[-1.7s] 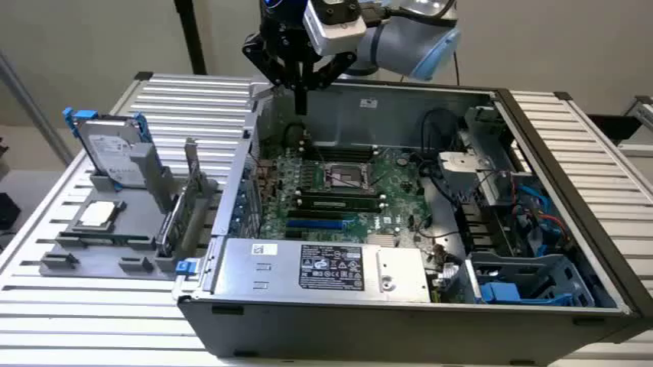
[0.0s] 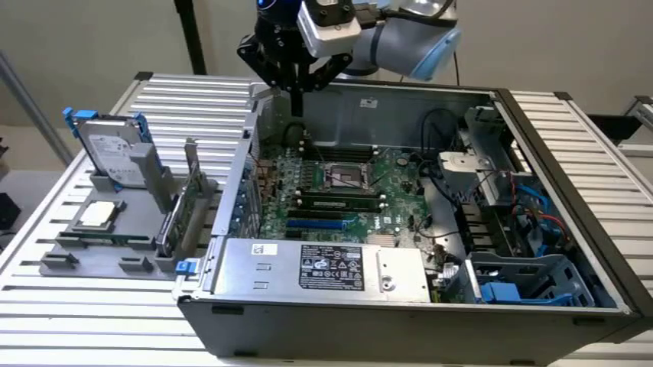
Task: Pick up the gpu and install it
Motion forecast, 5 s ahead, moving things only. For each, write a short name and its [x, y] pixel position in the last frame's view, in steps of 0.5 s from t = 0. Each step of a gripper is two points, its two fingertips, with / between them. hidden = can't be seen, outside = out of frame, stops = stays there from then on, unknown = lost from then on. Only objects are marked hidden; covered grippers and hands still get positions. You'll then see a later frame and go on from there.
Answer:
gripper: [296, 115]/[296, 115] [281, 120]/[281, 120] [263, 124]/[263, 124] [244, 125]/[244, 125] [225, 126]/[225, 126] [207, 127]/[207, 127] [189, 130]/[189, 130] [171, 134]/[171, 134] [154, 138]/[154, 138] stops

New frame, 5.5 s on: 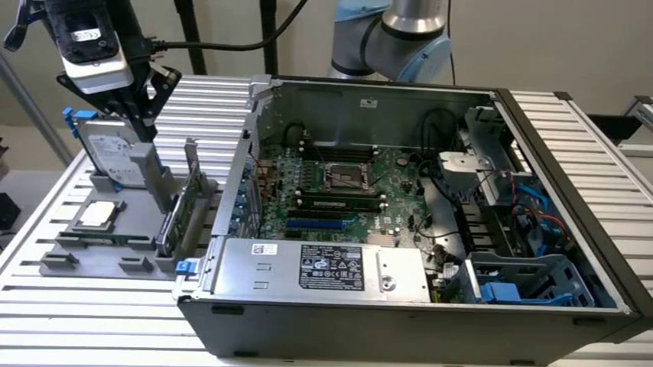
gripper: [150, 140]/[150, 140] [150, 140]/[150, 140] [180, 134]/[112, 130] [180, 134]/[112, 130] [181, 139]/[114, 135] [183, 145]/[117, 141] [185, 151]/[120, 147] [186, 157]/[122, 153] [187, 163]/[124, 159] [189, 168]/[126, 165] [191, 174]/[129, 171]

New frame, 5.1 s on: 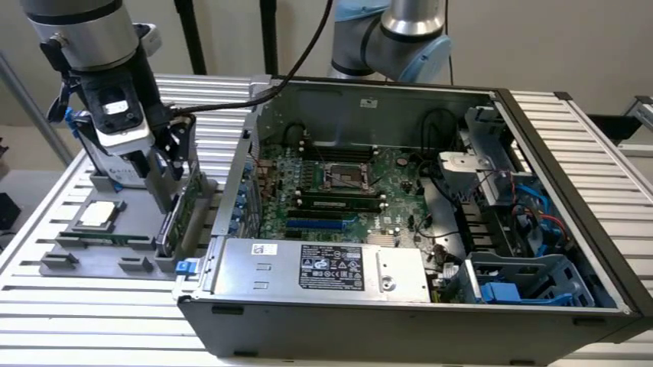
gripper: [191, 175]/[129, 172] [195, 181]/[134, 177] [199, 186]/[139, 183] [200, 191]/[141, 187] [202, 195]/[143, 191] [202, 200]/[145, 195] [202, 204]/[146, 199] stops

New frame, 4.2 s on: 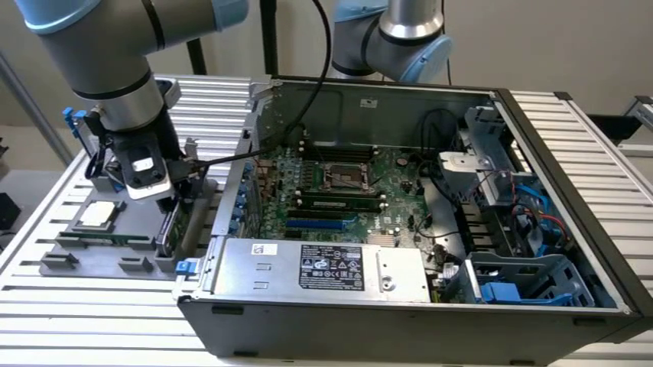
gripper: [204, 209]/[148, 204] [204, 208]/[149, 203] [204, 207]/[149, 203] [179, 210]/[179, 210] [179, 210]/[179, 210] [179, 210]/[179, 210] [178, 210]/[178, 210] stops

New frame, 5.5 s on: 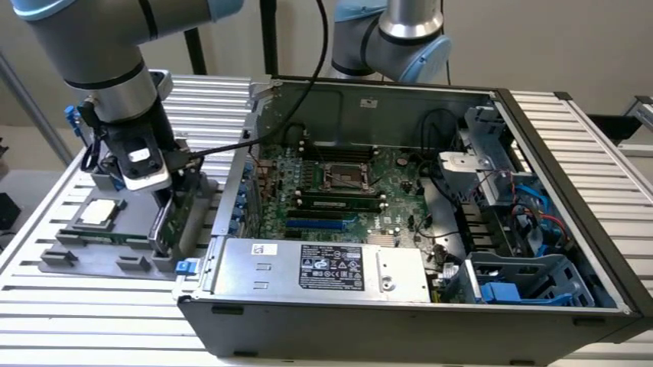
green graphics card: [177, 206] [173, 200] [171, 192] [171, 181] [170, 171] [170, 161] [171, 150] [182, 137] [195, 126] [212, 119] [231, 117]
gripper: [174, 205]/[174, 205] [172, 200]/[172, 200] [168, 190]/[168, 190] [164, 179]/[164, 179] [161, 165]/[161, 165] [165, 152]/[165, 152] [172, 139]/[172, 139] [182, 125]/[182, 125] [196, 109]/[196, 109] [214, 99]/[214, 99] [234, 99]/[234, 99]

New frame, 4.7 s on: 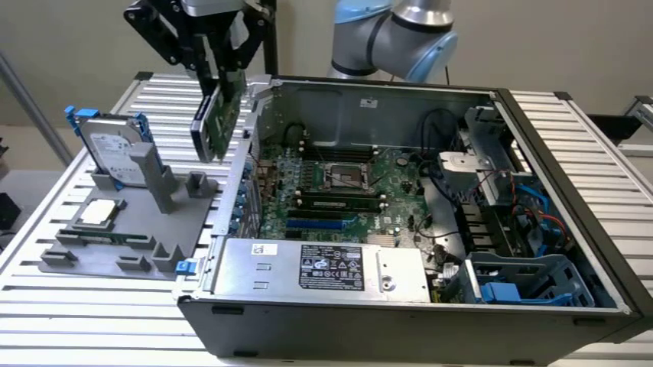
green graphics card: [219, 116] [238, 118] [257, 120] [277, 123] [299, 128] [318, 135] [335, 142] [344, 148] stops
gripper: [222, 98]/[222, 98] [243, 99]/[243, 99] [263, 101]/[263, 101] [284, 107]/[284, 107] [304, 113]/[304, 113] [323, 121]/[323, 121] [337, 129]/[337, 129] [347, 135]/[347, 135] stops

